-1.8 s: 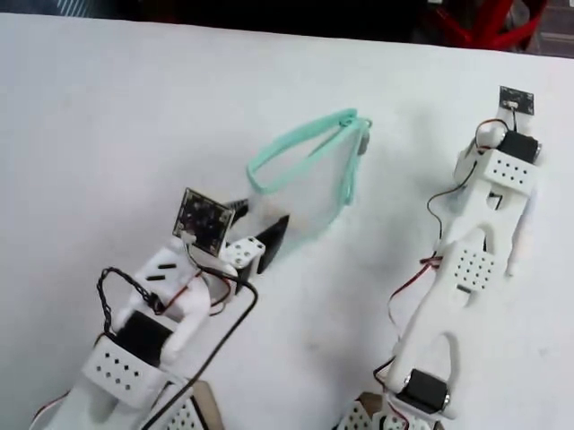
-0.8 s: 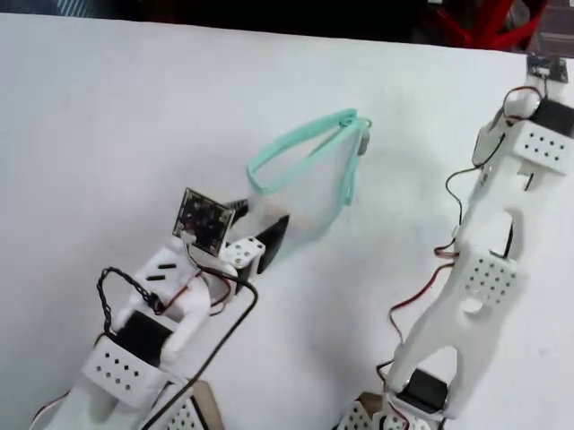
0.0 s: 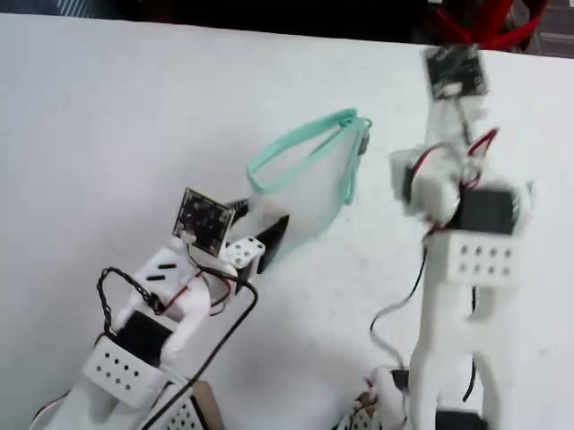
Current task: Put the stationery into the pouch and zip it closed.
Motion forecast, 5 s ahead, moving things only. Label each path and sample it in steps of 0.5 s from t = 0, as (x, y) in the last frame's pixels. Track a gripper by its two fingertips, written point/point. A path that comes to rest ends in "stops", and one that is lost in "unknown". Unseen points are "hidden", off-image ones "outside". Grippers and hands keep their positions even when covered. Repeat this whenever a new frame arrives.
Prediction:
teal and white glue stick: hidden (312, 125) (285, 124) (279, 129) (284, 146) hidden hidden hidden hidden hidden hidden
right gripper: (416, 128)/(442, 128) (312, 110)/(335, 97) (264, 107)/(284, 91) (260, 114)/(278, 99) (266, 132)/(283, 117) (283, 142)/(317, 118) (461, 116)/(506, 120) (516, 172)/(548, 185) (545, 209)/(572, 227) (536, 215)/(569, 235) (524, 215)/(556, 233)

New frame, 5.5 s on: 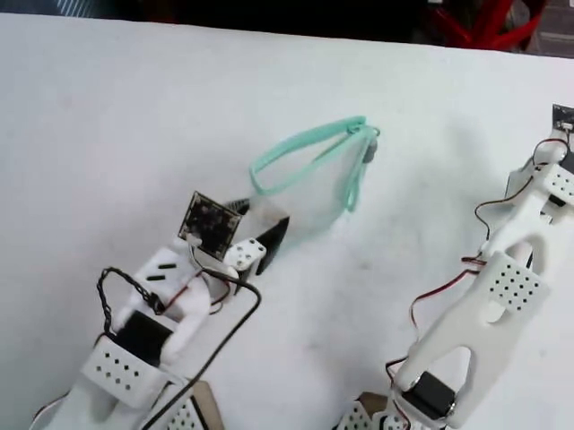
pink and blue pen: hidden hidden hidden (517, 213) (490, 198) (458, 179) (407, 145) (351, 106) (296, 67) hidden hidden
right gripper: (511, 213)/(540, 228) (514, 217)/(535, 228) (516, 220)/(526, 225) (515, 203)/(523, 207) (493, 176)/(501, 179) (465, 146)/(474, 150) (408, 112)/(419, 113) (344, 77)/(357, 74) (281, 41)/(294, 35) (301, 40)/(315, 36) (355, 102)/(367, 99)

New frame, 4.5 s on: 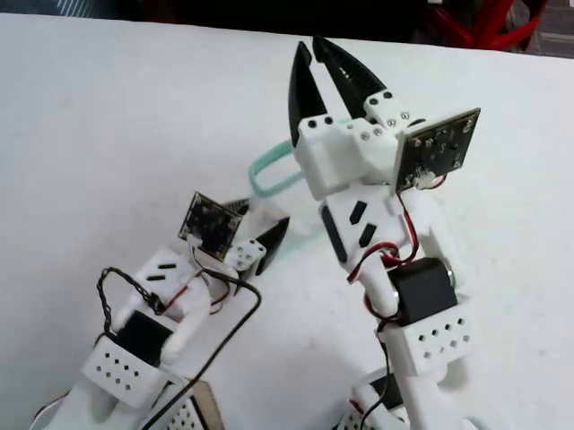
clear pouch with teal trim: (309, 188) (309, 188) (309, 188) (326, 205) (336, 221) (334, 228) (347, 241) (355, 253) (364, 268) (359, 288) (338, 296)
pink and blue pen: hidden hidden hidden hidden hidden hidden hidden hidden (317, 271) (321, 283) (311, 283)
yellow pen: (285, 217) (285, 217) (285, 217) (295, 224) hidden hidden (297, 252) (304, 255) (311, 259) (314, 272) (309, 277)
left gripper: (255, 199)/(291, 216) (255, 199)/(291, 217) (255, 199)/(291, 217) (273, 223)/(302, 241) (282, 248)/(303, 268) (269, 254)/(291, 275) (240, 195)/(284, 224) (245, 202)/(287, 230) (251, 213)/(290, 238) stops
right gripper: (301, 40)/(315, 36) (355, 102)/(367, 99) (382, 163)/(392, 162) (379, 196)/(388, 195) (383, 202)/(393, 200) (391, 201)/(402, 199) (413, 193)/(424, 194) (455, 193)/(465, 195) (496, 198)/(506, 199) (472, 268)/(480, 265) (420, 301)/(427, 295)

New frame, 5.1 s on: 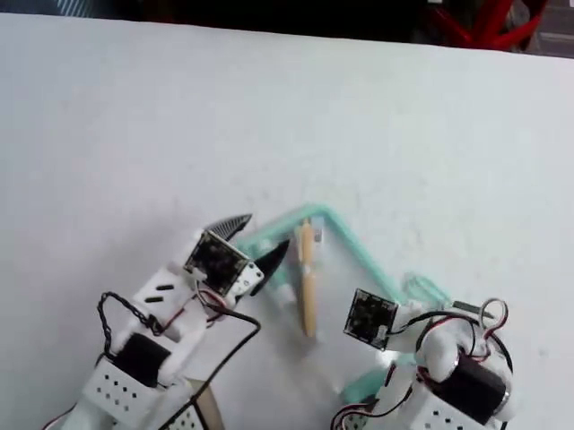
clear pouch with teal trim: (334, 297) (327, 299) (323, 299) (321, 299) (317, 299) stops
teal and white glue stick: (276, 274) (270, 272) (268, 271) (265, 271) (262, 270) (262, 270) (261, 270) (260, 270) (259, 270) stops
pink and blue pen: (309, 282) (297, 280) (292, 279) (289, 280) (286, 280) (285, 279) (284, 279) stops
yellow pen: (308, 278) (302, 276) (300, 276) (297, 276) (294, 278) (295, 276) (295, 275) stops
left gripper: (252, 214)/(291, 239) (240, 208)/(278, 231) (234, 206)/(274, 228) (234, 206)/(274, 228) (233, 206)/(273, 228) (234, 206)/(274, 228) (234, 206)/(274, 228) (234, 206)/(274, 228) (234, 206)/(274, 227) (205, 198)/(247, 212) (169, 188)/(213, 193)
right gripper: (409, 305)/(415, 298) (403, 303)/(409, 296) (400, 302)/(414, 297) (389, 297)/(412, 289) (361, 277)/(387, 266) (343, 271)/(367, 258) (343, 273)/(360, 262) (347, 263)/(359, 256) (317, 237)/(336, 226) (314, 262)/(324, 248) (319, 302)/(317, 285)

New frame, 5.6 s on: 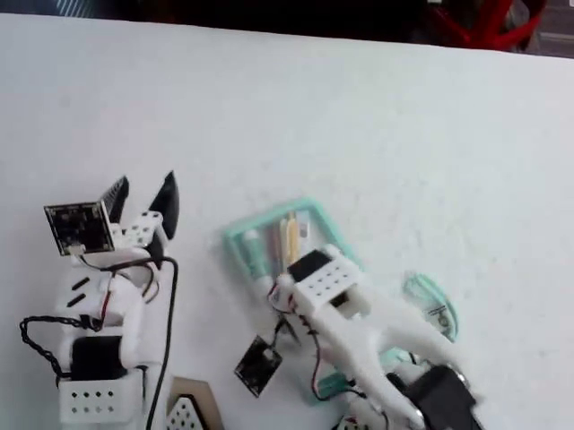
clear pouch with teal trim: (316, 297) (313, 296) (309, 290) (290, 235) (257, 158) (255, 156) (256, 156) (257, 156) (254, 154) (247, 152) (254, 149)
teal and white glue stick: (257, 262) (257, 261) (255, 254) (240, 210) (220, 146) (217, 137) (218, 138) (218, 138) (214, 137) (206, 135) (210, 139)
pink and blue pen: (283, 273) (283, 271) (279, 265) (267, 220) (247, 152) (246, 138) (247, 139) (248, 139) (244, 138) (238, 136) (244, 139)
yellow pen: (293, 271) (293, 269) (291, 262) (276, 213) (257, 142) (256, 131) (257, 132) (257, 133) (253, 131) (245, 129) (255, 130)
left gripper: (126, 176)/(172, 170) (126, 176)/(172, 170) (126, 176)/(172, 170) (136, 175)/(183, 172) (152, 175)/(199, 175) (154, 174)/(201, 175) (156, 174)/(203, 174) (157, 173)/(204, 174) (158, 173)/(204, 174) stops
right gripper: (325, 348)/(309, 329) (328, 353)/(314, 334) (329, 340)/(323, 331) (332, 279)/(332, 273) (325, 200)/(331, 194) (331, 188)/(339, 183) (337, 187)/(346, 183) (343, 186)/(358, 183) (340, 185)/(351, 182) (336, 178)/(343, 176) (340, 153)/(348, 150)

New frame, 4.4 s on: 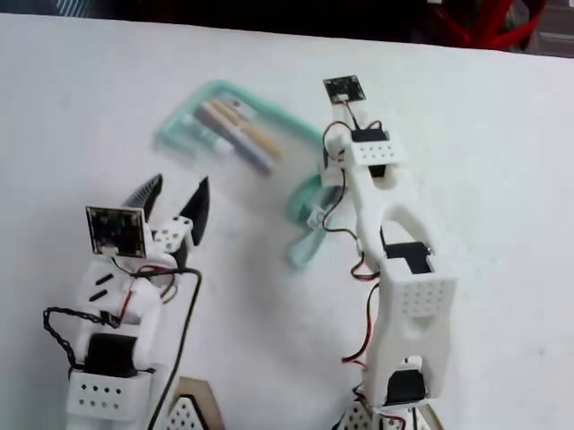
clear pouch with teal trim: (247, 152) (247, 150) (283, 141) (289, 159) (295, 178) (294, 196) (264, 211) (234, 226) (222, 227) (233, 221) (234, 231)
teal and white glue stick: (207, 134) (203, 136) (240, 150) hidden hidden hidden hidden hidden hidden hidden hidden
pink and blue pen: (238, 136) (237, 136) (274, 148) hidden hidden hidden hidden hidden hidden hidden hidden
yellow pen: (245, 129) (246, 129) (292, 135) hidden hidden hidden hidden hidden hidden hidden hidden
left gripper: (161, 173)/(208, 176) (161, 173)/(208, 176) (161, 173)/(208, 176) (190, 181)/(237, 191) (219, 188)/(266, 206) (234, 196)/(283, 220) (192, 202)/(252, 234) (151, 208)/(221, 247) (135, 212)/(184, 240) (143, 217)/(175, 233) (138, 238)/(208, 277)
right gripper: (335, 182)/(343, 179) (337, 164)/(344, 161) (353, 108)/(361, 105) (325, 112)/(334, 107) (298, 115)/(306, 109) (270, 125)/(278, 118) (245, 161)/(252, 153) (220, 197)/(225, 189) (210, 209)/(214, 200) (216, 196)/(222, 187) (216, 196)/(221, 187)

